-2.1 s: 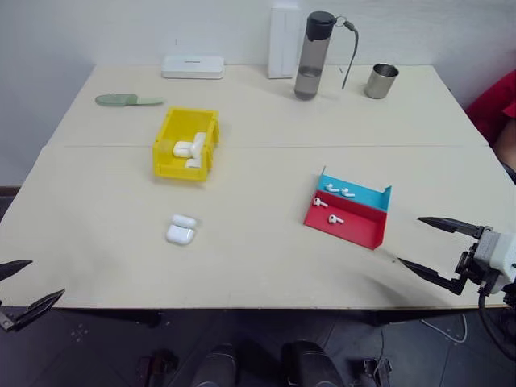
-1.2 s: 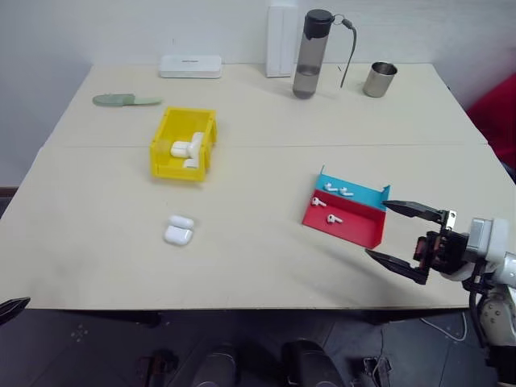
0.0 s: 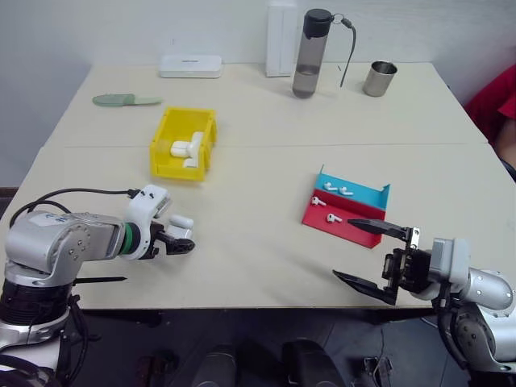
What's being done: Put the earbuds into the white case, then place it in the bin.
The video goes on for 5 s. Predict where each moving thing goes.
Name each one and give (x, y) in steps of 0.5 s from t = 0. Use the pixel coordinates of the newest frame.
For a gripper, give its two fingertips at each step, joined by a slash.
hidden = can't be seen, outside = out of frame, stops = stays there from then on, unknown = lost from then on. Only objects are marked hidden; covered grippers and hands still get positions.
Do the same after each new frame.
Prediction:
white earbud charging case: (181, 230) (185, 226) (195, 228) (230, 232) (266, 234) (264, 248) (265, 253) (265, 254) (264, 256) (263, 257) (260, 249)
left gripper: (178, 228)/(195, 245) (179, 223)/(198, 237) (188, 222)/(205, 242) (224, 219)/(238, 255) (259, 219)/(275, 259) (259, 230)/(273, 273) (260, 234)/(273, 277) (260, 235)/(273, 279) (258, 237)/(272, 281) (257, 237)/(271, 282) (255, 230)/(269, 274)
right gripper: (347, 221)/(332, 271) (343, 216)/(327, 266) (365, 224)/(346, 270) (411, 236)/(386, 273) (399, 213)/(373, 243) (337, 217)/(324, 238) (338, 211)/(332, 228) (336, 213)/(331, 226) (335, 214)/(331, 224) (334, 215)/(332, 222) (331, 208)/(329, 215)

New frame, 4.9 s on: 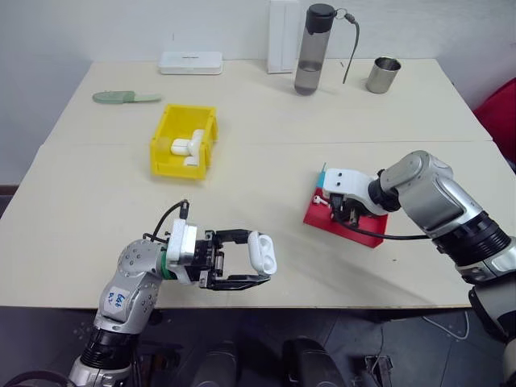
white earbud charging case: (261, 254) (256, 230) (268, 223) (267, 219) (268, 222) (268, 223) (267, 226) (256, 230) (236, 228) (245, 225) (252, 227)
white earbud: hidden (321, 185) (282, 177) (276, 199) (274, 203) (276, 210) (275, 216) (262, 219) (241, 217) (250, 214) (257, 217)
left gripper: (256, 235)/(270, 279) (251, 211)/(266, 256) (263, 206)/(278, 250) (261, 202)/(277, 246) (262, 205)/(278, 248) (262, 207)/(277, 251) (261, 209)/(275, 253) (250, 213)/(264, 256) (231, 212)/(246, 253) (239, 210)/(256, 250) (247, 211)/(263, 252)
right gripper: (334, 215)/(332, 221) (318, 177)/(316, 192) (278, 166)/(273, 184) (272, 189)/(268, 206) (272, 192)/(268, 209) (275, 201)/(272, 218) (273, 208)/(272, 223) (314, 193)/(309, 252) (449, 217)/(423, 249) (398, 154)/(379, 185) (358, 169)/(352, 188)

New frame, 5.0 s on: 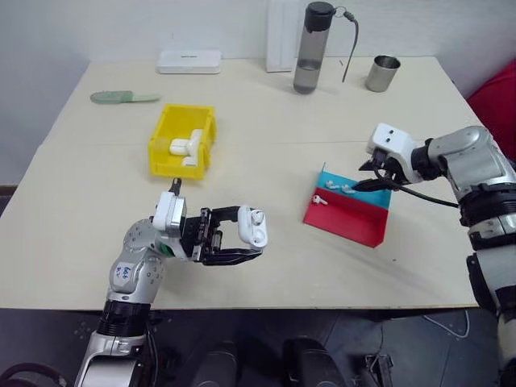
white earbud charging case: (252, 227) (252, 227) (252, 229) (252, 230) (251, 231) (251, 231) (251, 231) (252, 227) (264, 206) (268, 204) (269, 205)
white earbud: (257, 217) (257, 217) (257, 219) (256, 219) (256, 220) (256, 220) (256, 220) (256, 216) (268, 196) (272, 193) (274, 194)
white earbud: (347, 189) (339, 188) (339, 188) (339, 188) (339, 188) (339, 189) (339, 189) (357, 150) (314, 175) (283, 189) (281, 195)
left gripper: (247, 211)/(263, 252) (247, 212)/(263, 253) (247, 213)/(263, 255) (246, 214)/(261, 256) (245, 214)/(261, 256) (245, 214)/(261, 256) (245, 214)/(261, 256) (246, 211)/(262, 252) (258, 193)/(274, 233) (263, 190)/(280, 230) (265, 192)/(281, 230)
right gripper: (358, 169)/(352, 188) (342, 177)/(342, 194) (335, 177)/(336, 193) (336, 180)/(337, 193) (337, 184)/(337, 193) (338, 185)/(337, 193) (339, 185)/(338, 193) (357, 146)/(352, 156) (317, 170)/(307, 182) (285, 184)/(277, 197) (283, 189)/(275, 202)

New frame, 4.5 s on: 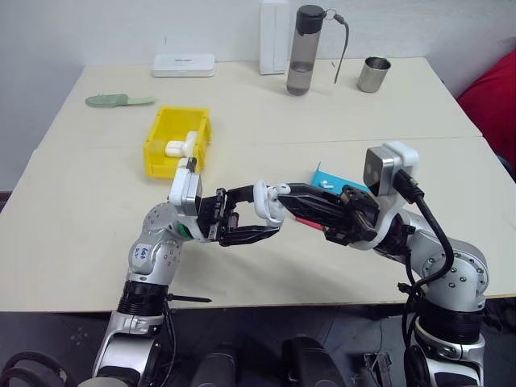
white earbud charging case: (268, 204) (269, 205) (270, 205) (271, 204) (275, 213) (286, 242) (296, 248) (280, 209) (200, 134) (176, 138) (171, 150)
white earbud: (283, 189) (281, 195) (279, 201) (278, 205) (278, 207) hidden hidden hidden hidden hidden hidden
left gripper: (263, 190)/(280, 230) (265, 192)/(281, 230) (266, 194)/(282, 230) (266, 192)/(282, 227) (272, 201)/(283, 235) (289, 229)/(286, 261) (298, 233)/(293, 265) (277, 197)/(283, 227) (190, 130)/(212, 145) (161, 129)/(187, 146) (152, 130)/(181, 156)
right gripper: (285, 184)/(277, 197) (283, 189)/(275, 202) (281, 195)/(273, 208) (282, 196)/(275, 218) (293, 204)/(289, 233) (315, 226)/(313, 236) (299, 237)/(298, 242) (343, 221)/(337, 234) (390, 189)/(357, 221) (387, 193)/(351, 227) (386, 202)/(353, 237)

